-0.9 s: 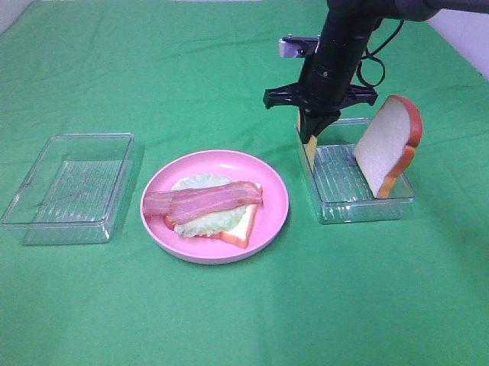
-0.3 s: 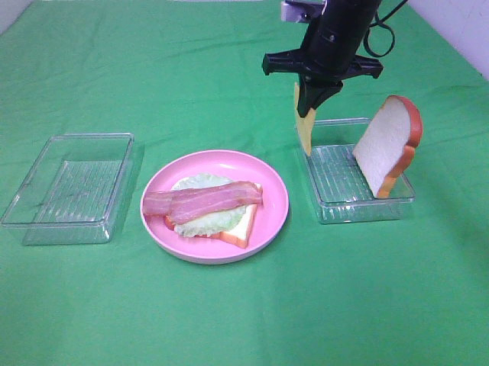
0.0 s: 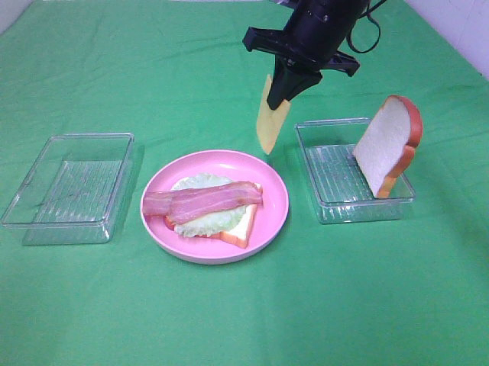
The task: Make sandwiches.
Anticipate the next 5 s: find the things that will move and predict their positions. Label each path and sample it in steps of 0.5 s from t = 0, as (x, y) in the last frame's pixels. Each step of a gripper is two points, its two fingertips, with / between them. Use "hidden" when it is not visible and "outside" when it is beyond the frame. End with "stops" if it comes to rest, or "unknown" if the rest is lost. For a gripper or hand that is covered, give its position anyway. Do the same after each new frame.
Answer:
yellow cheese slice: (271, 116) (221, 156) (189, 187) (200, 196) (203, 201) stops
white bread slice: (388, 146) (388, 146) (388, 146) (388, 146) (388, 146) (388, 146) (388, 146) (386, 145) (381, 134) (312, 126) (223, 155)
black robot gripper: (271, 108)/(274, 109) (224, 149)/(228, 150) (194, 179)/(198, 181) (211, 183)/(232, 183) (265, 147)/(309, 142) (346, 95)/(400, 92) (377, 98)/(434, 98) (381, 119)/(416, 118) (385, 115)/(401, 112) (324, 104)/(340, 106) (240, 132)/(256, 138)

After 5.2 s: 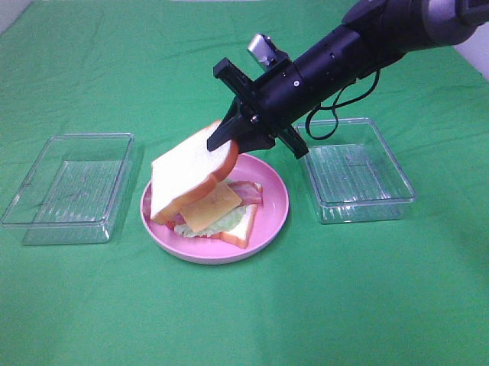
white bread slice: (193, 172) (203, 188) (206, 193) stops
black robot gripper: (209, 149)/(225, 156) (209, 161)/(246, 176) (275, 170)/(304, 183) (357, 178)/(372, 186) outside outside outside outside outside outside outside

